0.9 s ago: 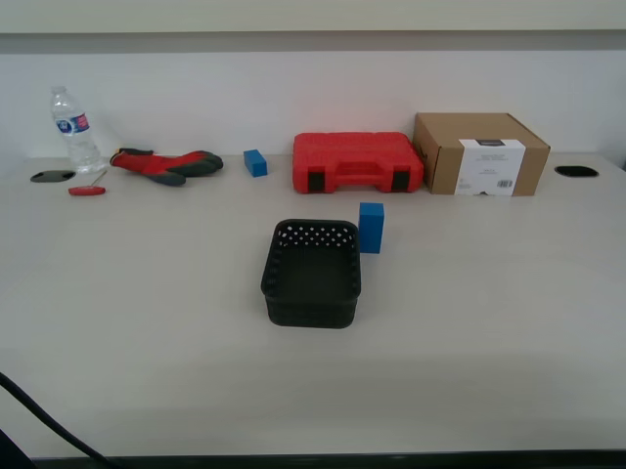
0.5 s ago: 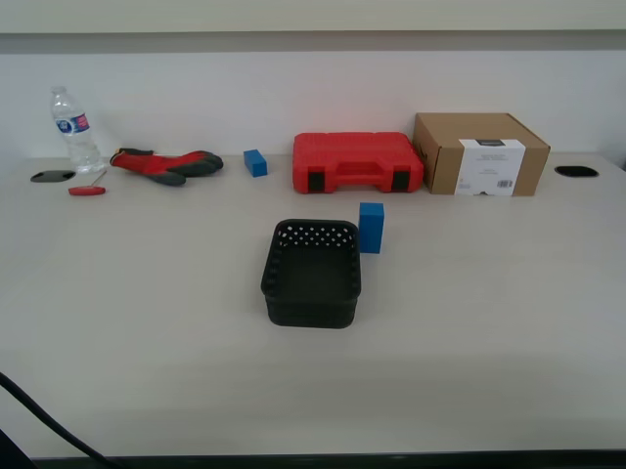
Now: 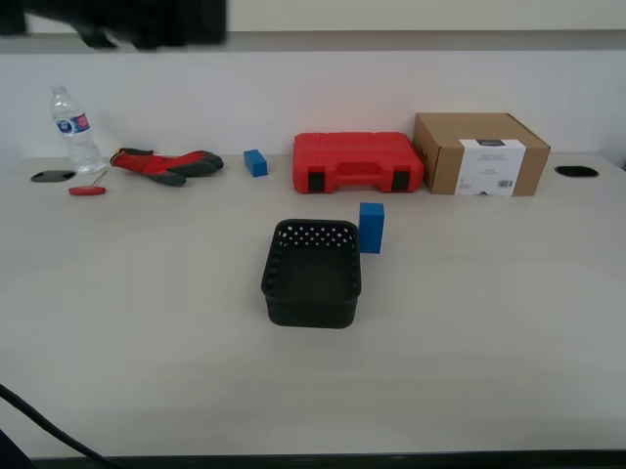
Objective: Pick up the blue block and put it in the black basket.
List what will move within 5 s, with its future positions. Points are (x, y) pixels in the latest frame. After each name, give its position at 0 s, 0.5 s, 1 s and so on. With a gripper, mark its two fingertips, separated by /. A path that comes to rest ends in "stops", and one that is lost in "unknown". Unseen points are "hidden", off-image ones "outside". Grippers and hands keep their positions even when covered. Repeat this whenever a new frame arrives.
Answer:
blue block: (371, 228) (371, 228) (371, 228) (371, 228) (371, 228) (372, 221) (362, 181) (319, 230) (315, 242) (322, 248) (328, 254)
robot's left gripper: (220, 46)/(220, 46) (392, 175)/(392, 175) (390, 190)/(390, 190) (373, 198)/(373, 198) (365, 200)/(382, 204) (363, 221)/(382, 227) (362, 137)/(379, 144) (305, 239)/(320, 247) (307, 240)/(325, 249) (308, 222)/(310, 223) (313, 216)/(313, 216)

